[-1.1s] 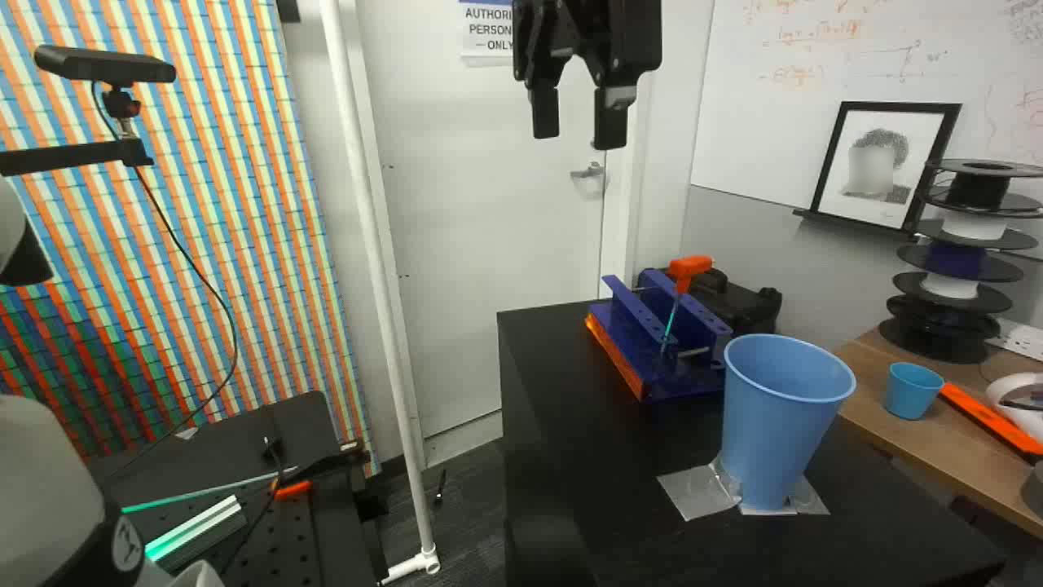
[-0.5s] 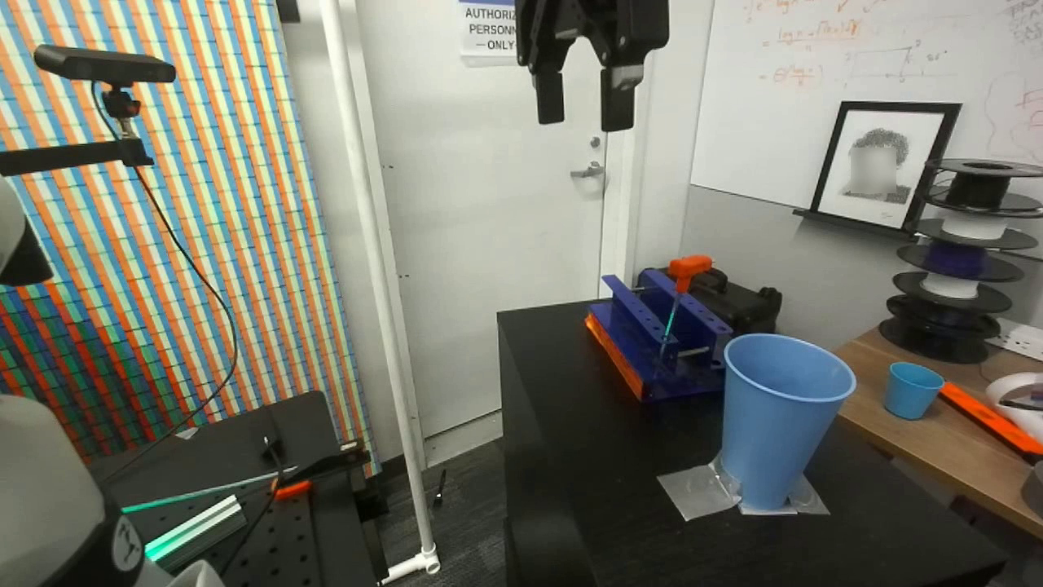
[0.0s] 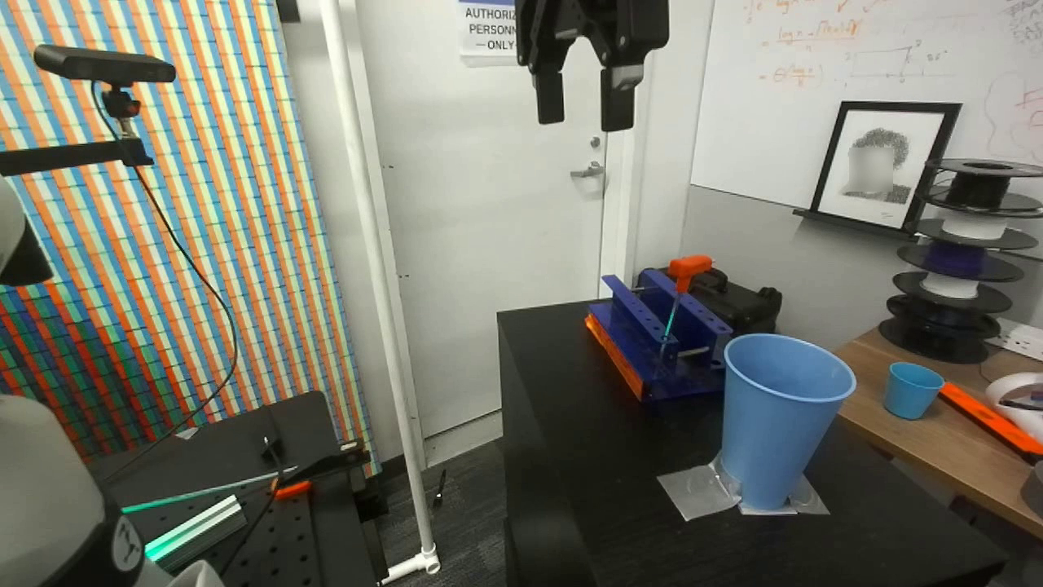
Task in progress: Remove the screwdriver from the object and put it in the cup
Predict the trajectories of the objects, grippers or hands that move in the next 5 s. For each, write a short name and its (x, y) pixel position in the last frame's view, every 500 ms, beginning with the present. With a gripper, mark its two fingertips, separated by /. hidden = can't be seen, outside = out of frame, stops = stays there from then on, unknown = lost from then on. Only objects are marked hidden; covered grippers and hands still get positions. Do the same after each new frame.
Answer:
orange T-handle screwdriver: (678, 300) (678, 300) (678, 300) (678, 300) (678, 300) (678, 300) (675, 298) (671, 272) (674, 232) (718, 256) (762, 280)
gripper: (618, 131)/(555, 127) (620, 131)/(557, 127) (717, 164)/(653, 152) (707, 244)/(658, 217) (694, 269)/(647, 241) (695, 276)/(648, 250) (680, 293)/(660, 281) (674, 277)/(663, 271) (670, 214)/(658, 211) (737, 153)/(720, 154) (805, 216)/(784, 213)

